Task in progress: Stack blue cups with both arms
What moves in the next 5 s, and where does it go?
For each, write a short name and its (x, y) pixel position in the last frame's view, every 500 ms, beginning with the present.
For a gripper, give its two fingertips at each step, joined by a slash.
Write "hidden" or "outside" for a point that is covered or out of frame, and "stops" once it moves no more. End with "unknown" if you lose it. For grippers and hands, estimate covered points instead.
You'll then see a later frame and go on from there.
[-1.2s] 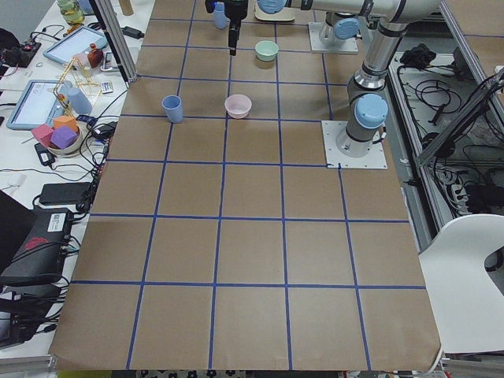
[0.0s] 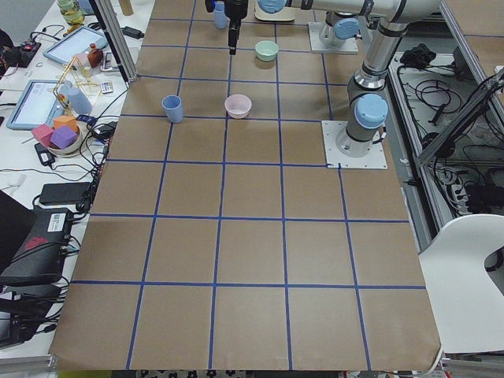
blue cup: (172, 109) (172, 109) (172, 109) (172, 109) (173, 104) (173, 96) (206, 72) (214, 70) (218, 70) stops
blue cup: (220, 16) hidden (220, 16) (220, 16) (220, 16) (220, 16) hidden hidden hidden hidden (217, 33)
left gripper: outside outside outside outside outside (219, 10)/(219, 6) outside outside outside outside (217, 24)/(217, 20)
right gripper: (233, 54)/(233, 49) (212, 62)/(211, 56) (185, 78)/(184, 73) (171, 97)/(169, 91) (172, 96)/(172, 91) (175, 87)/(174, 83) (205, 63)/(205, 59) (210, 60)/(210, 56) (211, 59)/(210, 54) (215, 57)/(215, 52) (224, 52)/(224, 47)

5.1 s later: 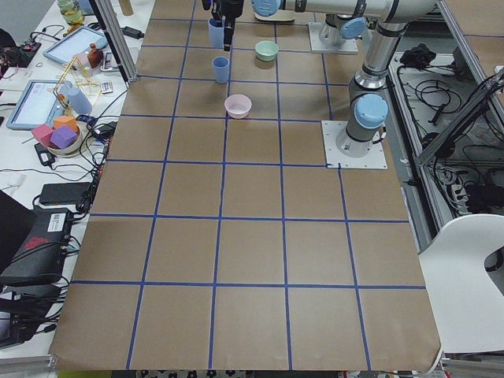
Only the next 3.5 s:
blue cup: (217, 33) (218, 42) (220, 51) (221, 57) stops
left gripper: (217, 24)/(217, 20) (219, 32)/(219, 29) (220, 41)/(220, 38) (218, 43)/(218, 40) (214, 38)/(214, 34) outside outside outside

